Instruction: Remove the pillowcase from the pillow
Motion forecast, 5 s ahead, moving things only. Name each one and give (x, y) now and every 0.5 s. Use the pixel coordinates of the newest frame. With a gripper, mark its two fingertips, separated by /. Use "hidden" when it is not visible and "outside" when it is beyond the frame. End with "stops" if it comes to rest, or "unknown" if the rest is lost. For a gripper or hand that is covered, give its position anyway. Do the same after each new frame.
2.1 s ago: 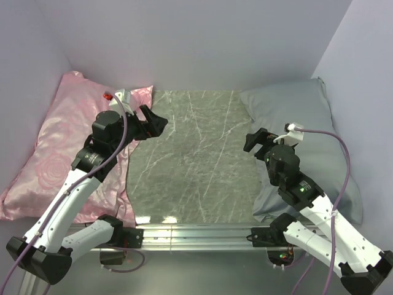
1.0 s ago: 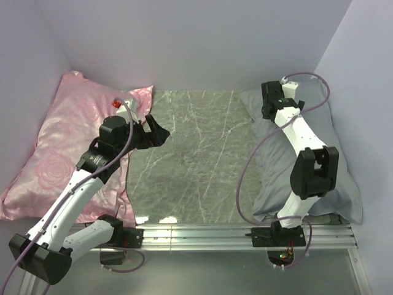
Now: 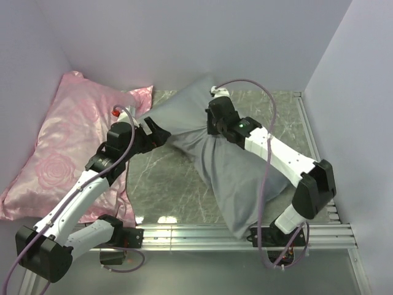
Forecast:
gray pillowcase: (221, 151) (221, 154) (223, 154) (219, 157) (215, 158) (191, 145) (190, 145) (189, 145) (188, 145) stops
robot's left gripper: (153, 140)/(169, 133) (154, 150)/(168, 143) (158, 138)/(171, 135) (207, 134)/(228, 139) (223, 139)/(223, 140) (190, 120)/(190, 120) (187, 119)/(187, 119) (188, 121)/(188, 121) (190, 125)/(203, 127) (210, 137)/(227, 141) (219, 145)/(235, 149)
robot's right gripper: (211, 125)/(211, 125) (199, 131)/(209, 129) (249, 115)/(265, 121) (272, 146)/(287, 157) (275, 145)/(289, 157) (273, 144)/(287, 156) (262, 156)/(267, 160) (246, 148)/(256, 154) (237, 143)/(249, 150) (233, 140)/(245, 146) (233, 141)/(244, 149)

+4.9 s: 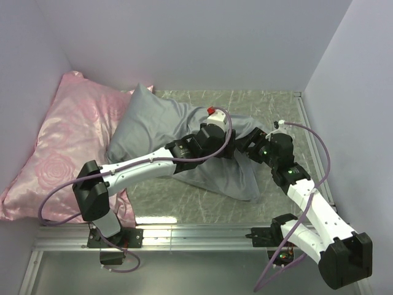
gray pillowcase: (185, 145) (185, 145) (185, 145) (185, 144) (185, 142) (183, 139) (185, 140) (185, 140) (185, 140) (192, 140) (223, 126)
white pillow: hidden hidden hidden (187, 144) (187, 143) (187, 140) (188, 141) (188, 141) (188, 141) (194, 140) (225, 125)
robot's left gripper: (218, 143)/(235, 148) (225, 151)/(243, 156) (231, 148)/(231, 148) (221, 149)/(221, 149) (215, 147)/(215, 147) (210, 142)/(210, 142) (214, 151)/(214, 151) (214, 151)/(214, 151) (215, 154)/(216, 154) (222, 156)/(225, 157) (226, 135)/(231, 137)
robot's right gripper: (233, 142)/(245, 149) (233, 141)/(243, 148) (234, 143)/(245, 150) (240, 146)/(252, 154) (264, 154)/(264, 154) (266, 168)/(266, 168) (258, 161)/(266, 170) (247, 151)/(260, 160) (238, 155)/(250, 164) (246, 147)/(246, 147) (263, 100)/(263, 100)

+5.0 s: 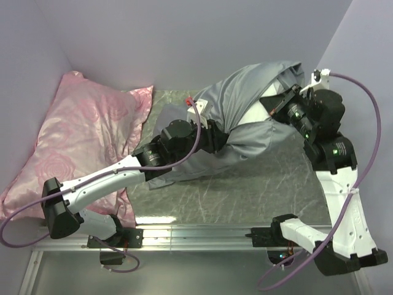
gray pillowcase: (225, 125) (225, 119) (222, 113) (220, 112) (230, 109) (250, 100) (232, 100) (224, 102) (223, 103) (222, 107) (221, 110)
white pillow: (227, 124) (228, 115) (224, 110) (222, 109) (232, 106) (251, 98) (234, 98) (225, 100) (225, 101) (224, 105) (223, 108)
robot's left gripper: (226, 134)/(231, 137) (228, 112)/(247, 124) (228, 125)/(251, 137) (227, 146)/(227, 146) (214, 158)/(214, 158) (219, 154)/(238, 164) (233, 112)/(259, 121) (244, 121)/(265, 130) (265, 139)/(265, 139) (250, 162)/(250, 162) (235, 166)/(235, 166)
robot's right gripper: (263, 98)/(263, 98) (254, 81)/(254, 81) (248, 78)/(248, 78) (246, 76)/(246, 76) (254, 63)/(254, 63) (264, 63)/(264, 63) (244, 61)/(244, 61) (241, 62)/(241, 62) (239, 62)/(239, 62) (240, 65)/(240, 65) (244, 69)/(244, 69)

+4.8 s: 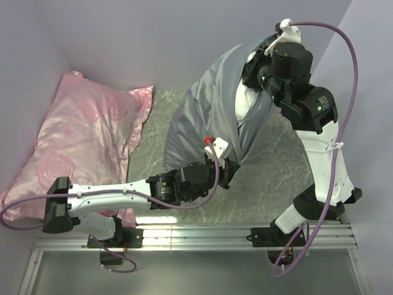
gray pillowcase: (220, 110) (222, 110) (223, 111) (223, 111) (222, 111) (221, 111) (221, 111) (220, 111) (218, 111) (213, 116) (208, 120)
white pillow: (223, 108) (224, 108) (225, 109) (224, 109) (223, 109) (222, 109) (222, 109) (221, 109) (219, 110) (214, 115) (210, 119)
robot's left gripper: (240, 165)/(240, 165) (221, 175)/(221, 175) (228, 175)/(237, 183) (243, 138)/(258, 145) (249, 132)/(254, 133) (260, 153)/(260, 153) (243, 163)/(255, 170) (242, 130)/(262, 136) (250, 132)/(254, 133) (241, 155)/(241, 155) (221, 162)/(221, 162)
robot's right gripper: (243, 67)/(243, 67) (245, 66)/(245, 66) (246, 68)/(246, 68) (243, 68)/(243, 68) (242, 69)/(242, 69) (240, 67)/(240, 67) (240, 67)/(240, 67) (236, 67)/(236, 67) (231, 70)/(231, 70) (226, 78)/(226, 78) (229, 82)/(229, 82)

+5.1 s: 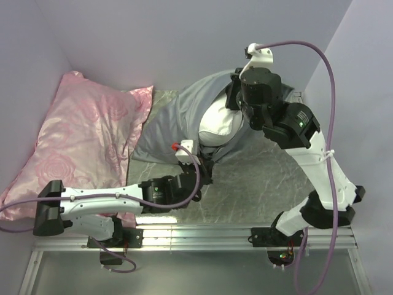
gray pillowcase: (208, 120) (221, 118) (232, 122) (219, 126) (211, 128) stops
white pillow: (209, 119) (222, 117) (226, 121) (215, 125) (209, 127) stops
robot's left gripper: (212, 160)/(212, 160) (211, 139)/(212, 139) (185, 137)/(195, 135) (155, 160)/(168, 152) (163, 167)/(172, 157) (163, 169)/(172, 158) (163, 174)/(172, 162) (165, 177)/(173, 164) (176, 172)/(182, 159) (177, 158)/(177, 158) (179, 151)/(179, 151)
robot's right gripper: (230, 87)/(230, 87) (249, 87)/(249, 87) (214, 115)/(214, 115) (189, 145)/(189, 145) (180, 153)/(180, 153) (180, 152)/(180, 152) (180, 150)/(180, 150) (180, 148)/(180, 148) (184, 150)/(184, 150) (182, 154)/(190, 153) (218, 169)/(230, 169)

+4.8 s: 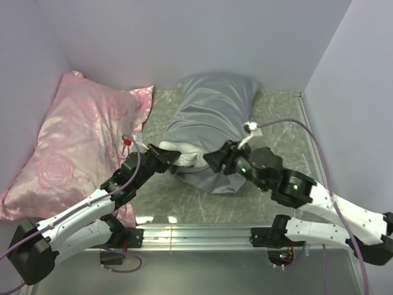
gray pillowcase: (210, 129) (213, 130) (213, 130) (214, 130) (210, 130) (201, 127) (196, 127) (196, 127) (197, 127) (198, 125) (201, 122)
white pillow: (208, 127) (210, 127) (211, 127) (211, 127) (207, 127) (199, 126) (195, 126) (195, 126) (196, 126) (197, 124) (200, 123)
robot's left gripper: (179, 152)/(179, 152) (179, 148)/(179, 148) (180, 148)/(180, 147) (181, 147)/(182, 147) (176, 147)/(176, 146) (162, 150)/(162, 149) (162, 149)/(162, 149) (163, 147)/(163, 147) (167, 147)/(167, 147) (169, 142)/(169, 142) (173, 127)/(173, 127)
robot's right gripper: (203, 155)/(214, 153) (225, 178)/(238, 179) (225, 180)/(241, 181) (229, 184)/(246, 184) (249, 174)/(249, 174) (258, 161)/(258, 161) (244, 162)/(251, 166) (240, 160)/(250, 162) (223, 175)/(233, 176) (229, 179)/(229, 179) (229, 185)/(229, 185)

